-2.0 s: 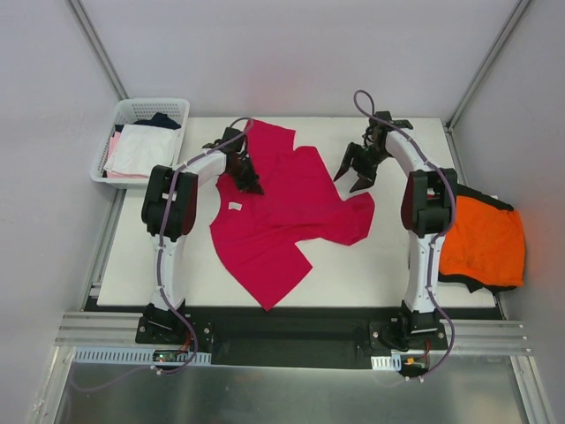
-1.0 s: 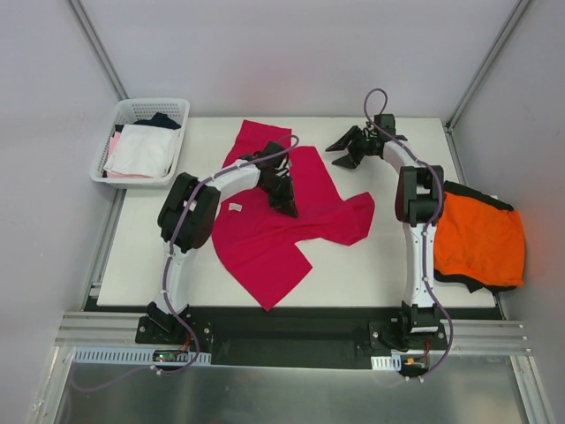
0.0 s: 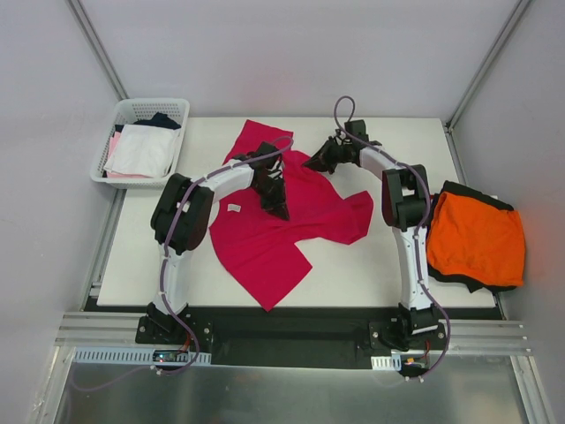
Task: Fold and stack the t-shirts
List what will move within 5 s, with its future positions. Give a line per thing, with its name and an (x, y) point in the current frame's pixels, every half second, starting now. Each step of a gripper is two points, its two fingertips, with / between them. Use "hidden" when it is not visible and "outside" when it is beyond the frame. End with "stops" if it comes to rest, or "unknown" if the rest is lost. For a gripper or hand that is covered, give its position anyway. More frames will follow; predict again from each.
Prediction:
magenta t-shirt: (282, 215) (281, 221) (284, 231) (288, 239) (288, 239) (288, 239) (287, 240) (287, 241) (288, 247) stops
robot's left gripper: (287, 217)/(289, 217) (271, 211)/(273, 211) (256, 197)/(258, 196) (262, 205)/(264, 204) (272, 203)/(274, 202) (272, 218)/(274, 217) (270, 219)/(273, 218) (267, 208)/(270, 208) (253, 194)/(256, 192) (247, 203)/(250, 201) (276, 211)/(279, 209)
robot's right gripper: (302, 167)/(302, 167) (287, 184)/(287, 184) (305, 236)/(305, 236) (296, 211)/(313, 218) (309, 187)/(324, 195) (304, 197)/(317, 206) (287, 204)/(287, 204) (268, 190)/(268, 190) (274, 246)/(274, 246) (277, 234)/(293, 238) (324, 202)/(339, 210)

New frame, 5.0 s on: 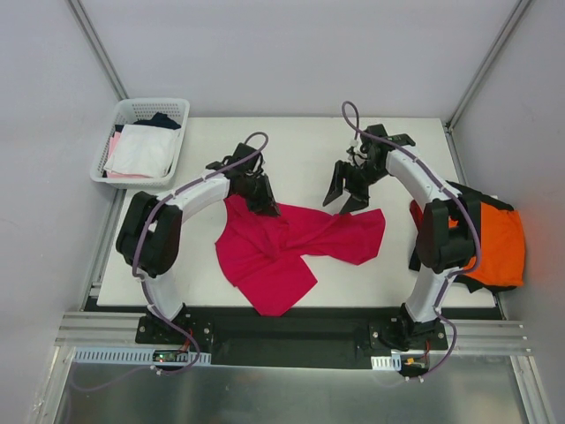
robot's left gripper: (277, 213)/(280, 212) (264, 226)/(281, 220) (254, 232)/(272, 227) (253, 240)/(267, 237) (258, 235)/(259, 234) (235, 183)/(238, 182) (236, 210)/(240, 209) (245, 229)/(248, 227) (245, 228)/(249, 227) (248, 220)/(252, 219) (250, 217)/(254, 216)
robot's right gripper: (324, 205)/(340, 213) (326, 217)/(341, 224) (325, 219)/(339, 226) (325, 219)/(340, 226) (325, 219)/(340, 226) (320, 216)/(334, 223) (299, 208)/(314, 214) (276, 225)/(291, 229) (285, 230)/(285, 230) (299, 202)/(299, 202) (322, 185)/(322, 185)

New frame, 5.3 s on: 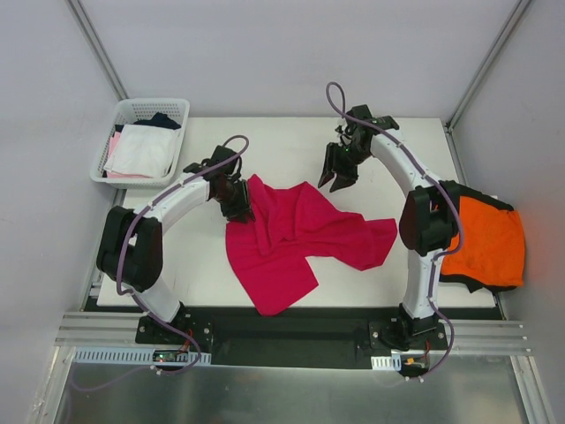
robot's left gripper: (248, 221)/(255, 218) (253, 238)/(261, 236) (263, 240)/(272, 239) (256, 240)/(267, 238) (256, 242)/(267, 240) (265, 242)/(268, 242) (262, 235)/(267, 234) (260, 232)/(261, 232) (262, 221)/(263, 221) (262, 171)/(263, 171) (265, 154)/(265, 154)
robot's right gripper: (320, 187)/(330, 191) (314, 215)/(325, 218) (314, 215)/(325, 218) (315, 217)/(326, 220) (315, 217)/(325, 220) (314, 216)/(324, 219) (308, 215)/(319, 218) (308, 215)/(318, 218) (307, 216)/(317, 218) (308, 217)/(318, 220) (312, 221)/(322, 223)

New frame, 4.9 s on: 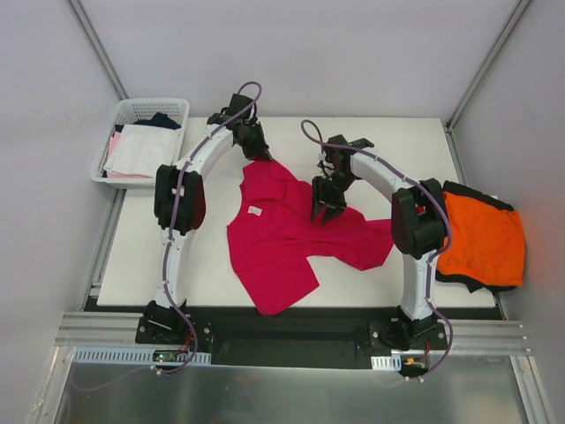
magenta t-shirt: (294, 235) (290, 224) stops
robot's left gripper: (271, 158)/(271, 158) (253, 127)/(256, 125) (254, 159)/(270, 149) (260, 192)/(280, 186) (260, 215)/(275, 211) (269, 214)/(270, 213) (253, 234)/(254, 234) (226, 236)/(227, 236) (266, 214)/(268, 214) (270, 219)/(272, 219) (265, 223)/(267, 223)
robot's right gripper: (312, 221)/(322, 224) (312, 222)/(322, 225) (314, 239)/(324, 241) (340, 220)/(350, 225) (339, 217)/(339, 217) (315, 182)/(315, 182) (322, 218)/(322, 218) (334, 220)/(338, 222) (361, 210)/(372, 218) (376, 193)/(384, 203) (366, 195)/(373, 205)

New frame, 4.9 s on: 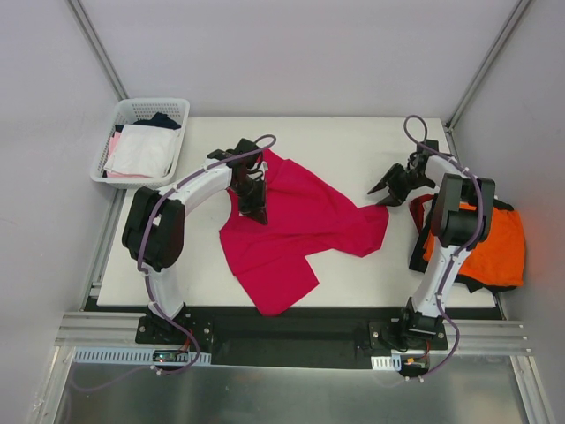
magenta t-shirt: (289, 227) (289, 227) (289, 227) (300, 222) (320, 218) (330, 217) (328, 219) (306, 222) (291, 223) (296, 224) (300, 226)
robot's left gripper: (266, 222)/(268, 222) (264, 223)/(266, 223) (264, 225)/(266, 224) (263, 224)/(265, 224) (267, 219)/(269, 219) (275, 215)/(277, 215) (296, 214)/(297, 214) (263, 223)/(264, 222) (239, 224)/(240, 224) (233, 224)/(234, 224) (228, 224)/(229, 224)
robot's right gripper: (369, 194)/(376, 203) (363, 196)/(370, 205) (361, 208)/(363, 211) (363, 202)/(363, 202) (393, 165)/(393, 165) (389, 187)/(389, 187) (386, 190)/(386, 190) (383, 191)/(383, 191) (406, 186)/(406, 186) (433, 188)/(433, 188) (439, 196)/(442, 199)

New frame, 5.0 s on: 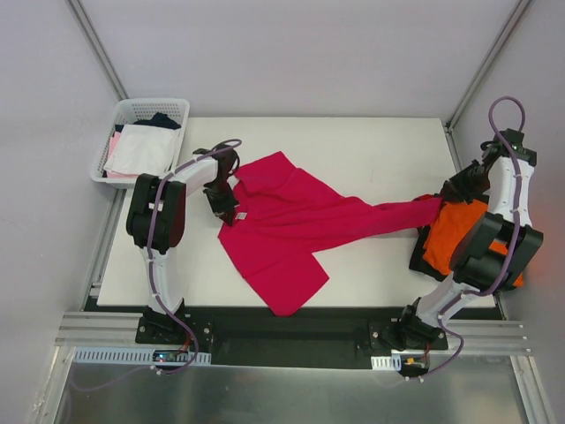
magenta t-shirt: (300, 226) (298, 228) (298, 228) (298, 225) (297, 216) (296, 208) (296, 208) (296, 208) (291, 212) (278, 219) (265, 227)
robot's left gripper: (228, 224)/(229, 224) (240, 186)/(242, 185) (284, 201)/(285, 201) (284, 183)/(285, 182) (279, 169)/(282, 167) (281, 152)/(287, 149) (283, 209)/(292, 206) (266, 225)/(274, 224) (247, 249)/(254, 245) (222, 246)/(230, 241) (252, 206)/(259, 202)
robot's right gripper: (439, 196)/(442, 200) (412, 179)/(420, 192) (345, 188)/(348, 192) (328, 203)/(332, 207) (315, 212)/(319, 215) (311, 211)/(315, 214) (310, 213)/(317, 218) (303, 213)/(310, 217) (301, 212)/(308, 216) (307, 213)/(315, 217) (350, 201)/(357, 207)

